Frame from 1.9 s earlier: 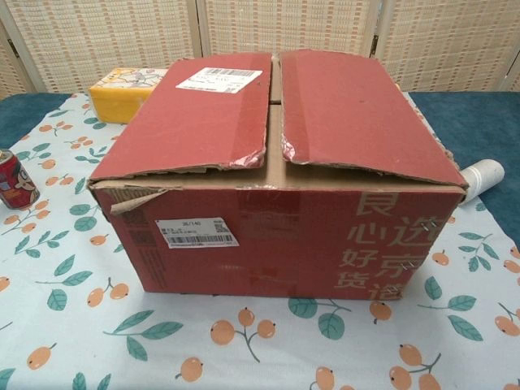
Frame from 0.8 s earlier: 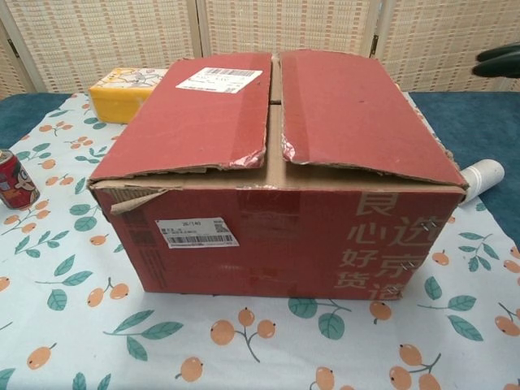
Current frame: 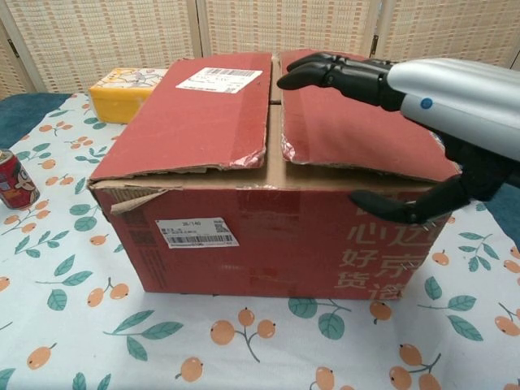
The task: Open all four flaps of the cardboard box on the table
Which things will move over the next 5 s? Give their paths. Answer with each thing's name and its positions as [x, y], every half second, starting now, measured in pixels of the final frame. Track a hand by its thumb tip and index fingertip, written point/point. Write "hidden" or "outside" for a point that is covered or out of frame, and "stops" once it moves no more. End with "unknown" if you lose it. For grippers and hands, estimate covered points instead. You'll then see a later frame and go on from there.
left robot hand: outside outside outside outside outside outside [0, 236]/[19, 97] [80, 208]/[106, 60] [168, 186]/[201, 73] [211, 172]/[243, 72] [216, 161]/[250, 65]
right robot hand: [349, 196]/[277, 84] [320, 188]/[259, 85] [309, 173]/[249, 67] [302, 131]/[263, 19] [331, 67]/[325, 0] outside outside outside outside outside outside

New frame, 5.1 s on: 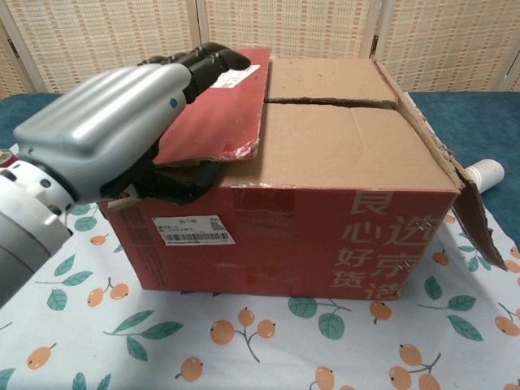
left robot hand: [216, 159]/[250, 63] [146, 72]/[179, 18] [66, 15]/[92, 0] outside outside outside outside outside outside outside outside
right robot hand: outside outside outside outside outside [425, 107]/[378, 24] [376, 114]/[334, 40] [343, 108]/[307, 48] [327, 96]/[291, 54] [338, 97]/[301, 60] [354, 87]/[310, 65]

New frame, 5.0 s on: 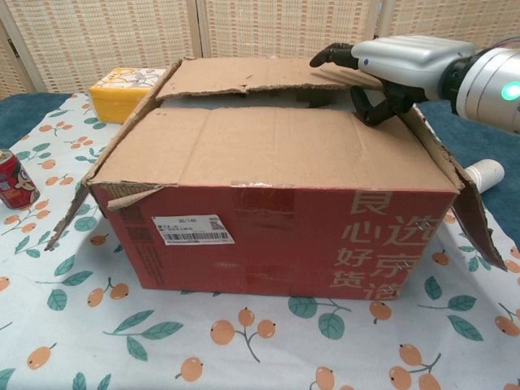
red cardboard box: [274, 174] [274, 174] [274, 174] [274, 174] [274, 174] [274, 174] [274, 174] [274, 174] [267, 176] [264, 179] [263, 180]
right robot hand: [354, 87]/[310, 65] [356, 77]/[317, 46] [346, 59]/[316, 8] [347, 11]/[320, 0] outside [374, 0]/[353, 0] [387, 31]/[365, 7] [374, 73]/[341, 41] [356, 85]/[319, 51] [363, 63]/[318, 29] outside

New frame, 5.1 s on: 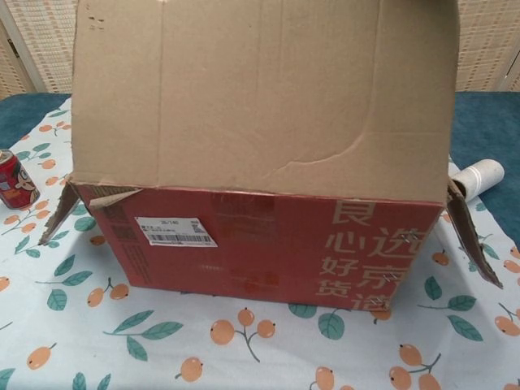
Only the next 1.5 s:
right robot hand: outside outside [456, 47]/[422, 0] [475, 11]/[447, 0]

